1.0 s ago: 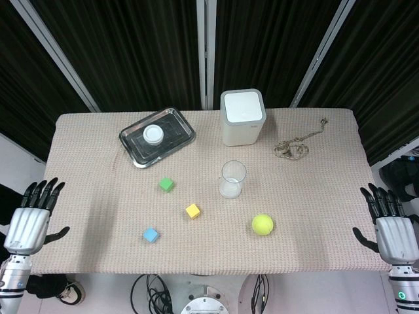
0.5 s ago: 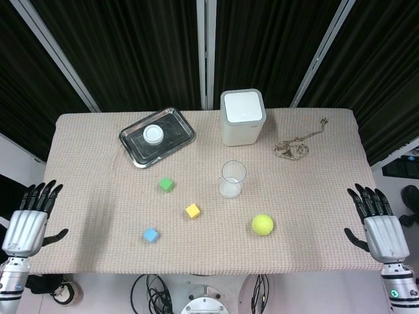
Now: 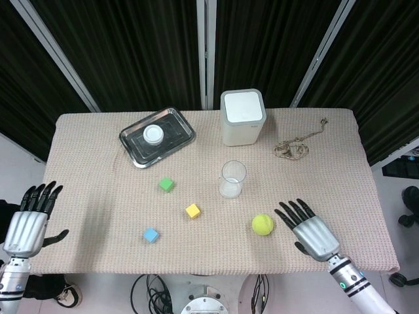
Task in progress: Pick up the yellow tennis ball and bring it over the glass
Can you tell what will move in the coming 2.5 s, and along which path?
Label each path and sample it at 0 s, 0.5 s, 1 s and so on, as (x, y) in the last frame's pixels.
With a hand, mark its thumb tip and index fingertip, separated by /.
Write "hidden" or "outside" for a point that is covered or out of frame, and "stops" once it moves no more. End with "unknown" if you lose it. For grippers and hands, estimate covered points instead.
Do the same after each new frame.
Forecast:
yellow tennis ball: (263, 224) (263, 224) (264, 219) (266, 204) (255, 176) (240, 167)
left robot hand: (68, 230)/(62, 186) (67, 233)/(62, 188) (65, 234)/(60, 190) (64, 235)/(59, 190) (63, 235)/(57, 190) (61, 235)/(55, 190)
right robot hand: (295, 243)/(275, 210) (277, 240)/(256, 211) (270, 232)/(251, 205) (272, 216)/(257, 191) (261, 187)/(247, 163) (246, 179)/(232, 155)

